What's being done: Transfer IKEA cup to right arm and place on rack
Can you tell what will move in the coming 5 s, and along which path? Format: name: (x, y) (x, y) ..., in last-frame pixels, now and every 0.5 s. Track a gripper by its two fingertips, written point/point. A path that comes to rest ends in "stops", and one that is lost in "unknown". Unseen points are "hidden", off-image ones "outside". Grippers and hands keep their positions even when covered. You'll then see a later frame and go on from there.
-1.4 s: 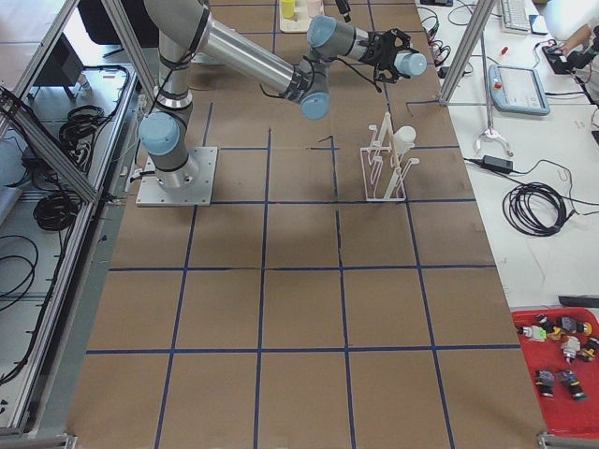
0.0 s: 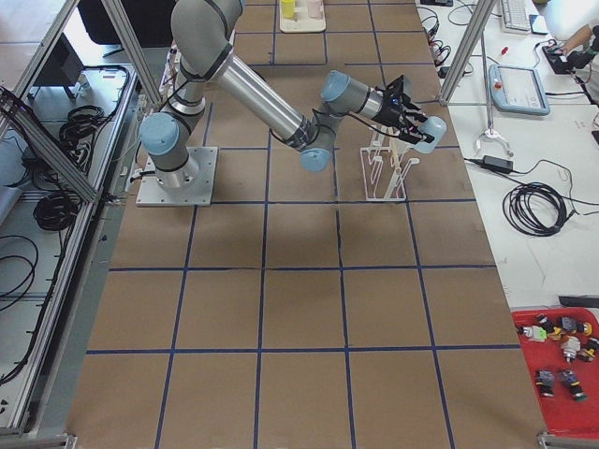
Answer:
light blue cup: (430, 135) (427, 144) (424, 153) (422, 155) (420, 156) (417, 158) (414, 161) (411, 167) stops
robot's right gripper: (433, 125)/(434, 141) (430, 134)/(431, 150) (427, 144)/(428, 160) (427, 146)/(427, 162) (426, 144)/(426, 160) (422, 145)/(422, 161) (420, 141)/(421, 162) (429, 128)/(430, 150) (426, 109)/(428, 131) (411, 74)/(415, 95) (371, 58)/(374, 77)

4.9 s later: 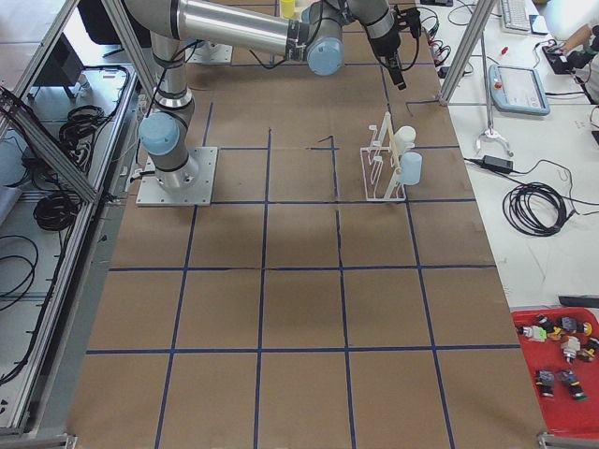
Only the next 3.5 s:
robot's right gripper: (382, 61)/(386, 80) (341, 53)/(342, 72) (336, 51)/(337, 69) (331, 53)/(331, 71) (320, 54)/(319, 72) stops

